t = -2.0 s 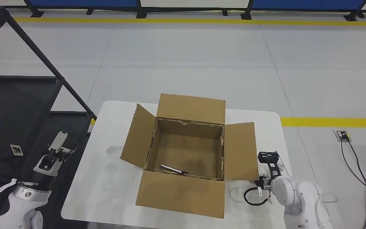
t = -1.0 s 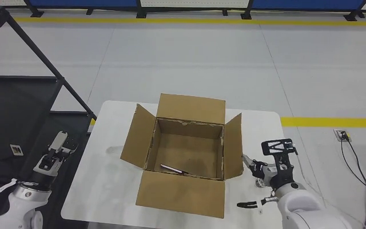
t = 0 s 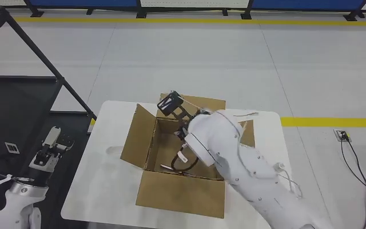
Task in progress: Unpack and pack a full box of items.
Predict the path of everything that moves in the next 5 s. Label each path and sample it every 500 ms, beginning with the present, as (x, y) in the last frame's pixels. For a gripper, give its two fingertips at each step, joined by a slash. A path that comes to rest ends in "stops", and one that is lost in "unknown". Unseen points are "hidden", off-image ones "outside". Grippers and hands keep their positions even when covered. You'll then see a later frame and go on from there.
open cardboard box: (185, 152) (185, 152) (185, 152) (185, 152) (182, 157) (183, 163) stops
metal rod with black band: (184, 172) (184, 172) (184, 172) (184, 172) (181, 180) (181, 188) (181, 191) (181, 186) (182, 182) (184, 180) (189, 178)
robot's left gripper: (66, 136)/(56, 128) (66, 136)/(56, 128) (73, 140)/(71, 134) (77, 146)/(76, 142) (72, 147)/(70, 142) (75, 145)/(72, 139) (72, 143)/(68, 137) stops
robot's right gripper: (174, 136)/(204, 110) (164, 143)/(189, 119) (166, 163)/(188, 140) (175, 176)/(195, 152) (172, 185)/(189, 158) (175, 196)/(188, 166) (179, 196)/(190, 166) (180, 192)/(188, 171) (182, 189)/(188, 174) (184, 184)/(186, 180) (185, 176)/(186, 175)

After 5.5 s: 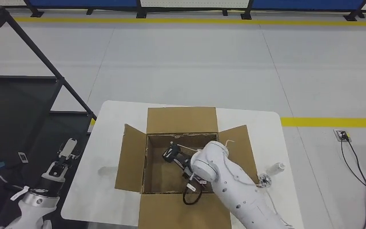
open cardboard box: (183, 165) (183, 165) (183, 165) (183, 165) (183, 165) (183, 164) (184, 163) (183, 163) (181, 160) (177, 158) (176, 157)
metal rod with black band: (193, 176) (190, 150) (193, 145) (203, 148) (227, 156) (266, 173) (264, 187) (238, 187) (223, 181) (217, 175) (219, 175)
robot's left gripper: (73, 144)/(73, 140) (87, 159)/(97, 165) (96, 186)/(116, 204) (100, 190)/(123, 209) (122, 185)/(148, 205) (128, 178)/(154, 195) (128, 178)/(155, 195) (129, 179)/(155, 195) (124, 178)/(151, 193) (117, 176)/(145, 189) (119, 175)/(146, 188)
robot's right gripper: (184, 171)/(186, 169) (190, 149)/(192, 147) (192, 145)/(194, 144) (197, 147)/(199, 146) (214, 156)/(216, 154) (261, 172)/(264, 171) (262, 188)/(264, 187) (230, 188)/(232, 186) (219, 180)/(221, 178) (210, 175)/(212, 173) (216, 176)/(218, 174)

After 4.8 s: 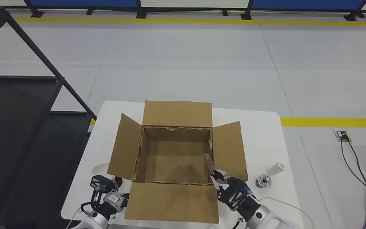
metal rod with black band: (214, 171) (247, 179) (259, 183) (252, 181) (250, 177) stops
robot's left gripper: (117, 175)/(145, 188) (120, 175)/(148, 188) (123, 174)/(150, 187) (122, 175)/(149, 188) (122, 176)/(149, 188) (120, 176)/(147, 189) (120, 176)/(147, 188) (120, 175)/(147, 188) (119, 175)/(147, 188) (121, 175)/(148, 187) (125, 173)/(152, 184)
robot's right gripper: (211, 174)/(212, 172) (241, 179)/(243, 177) (259, 185)/(261, 185) (247, 180)/(249, 180) (247, 175)/(249, 175) (247, 173)/(249, 173) (250, 173)/(253, 173) (247, 172)/(256, 173) (252, 161)/(265, 163) (247, 187)/(270, 171) (231, 191)/(255, 170)

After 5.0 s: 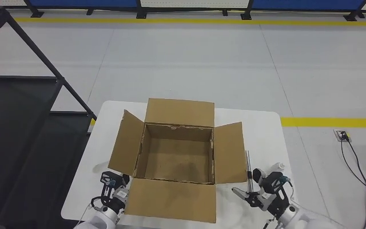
robot's left gripper: (125, 173)/(152, 184) (126, 171)/(153, 182) (127, 169)/(154, 180) (126, 169)/(153, 180) (105, 175)/(134, 186) (71, 178)/(103, 189) (63, 174)/(88, 185) (64, 172)/(88, 182) (65, 171)/(89, 181) (69, 171)/(94, 180) (69, 171)/(94, 180)
robot's right gripper: (231, 191)/(255, 170) (226, 182)/(249, 162) (222, 173)/(247, 156) (227, 174)/(252, 159) (236, 185)/(263, 168) (235, 188)/(262, 167) (232, 195)/(257, 172) (234, 183)/(261, 166) (240, 176)/(268, 164) (236, 178)/(263, 166) (242, 174)/(256, 170)

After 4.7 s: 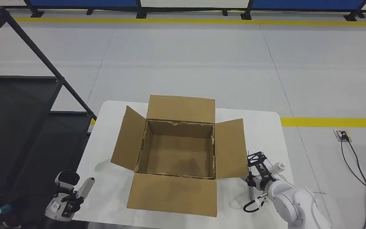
metal rod with black band: (250, 175) (250, 175) (250, 175) (250, 175) (253, 170) (267, 144) (230, 135) (182, 142) (170, 144) (180, 149) (181, 153)
robot's left gripper: (69, 171)/(93, 180) (69, 171)/(93, 180) (66, 172)/(90, 181) (64, 173)/(88, 181) (63, 173)/(86, 181) (62, 173)/(85, 181) (60, 173)/(83, 183) stops
robot's right gripper: (238, 176)/(261, 168) (241, 175)/(256, 171) (243, 174)/(252, 172) (244, 175)/(252, 173) (248, 169)/(248, 169) (271, 142)/(272, 142) (232, 133)/(233, 133) (176, 142)/(176, 142) (170, 143)/(171, 143) (178, 148)/(179, 148) (179, 153)/(180, 152)

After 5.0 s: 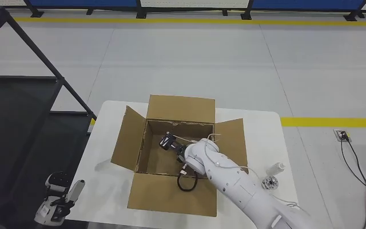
round silver metal part: (269, 183) (269, 183) (269, 183) (269, 183) (269, 183) (269, 183) (269, 183) (271, 183) (276, 180) (254, 159) (203, 138)
robot's right gripper: (179, 153)/(180, 152) (176, 158)/(183, 149) (166, 154)/(175, 143) (180, 162)/(208, 141) (248, 193)/(291, 195) (254, 194)/(289, 197) (256, 185)/(287, 187) (260, 179)/(277, 181) (265, 178)/(279, 178) (251, 154)/(269, 152) (183, 135)/(195, 126)

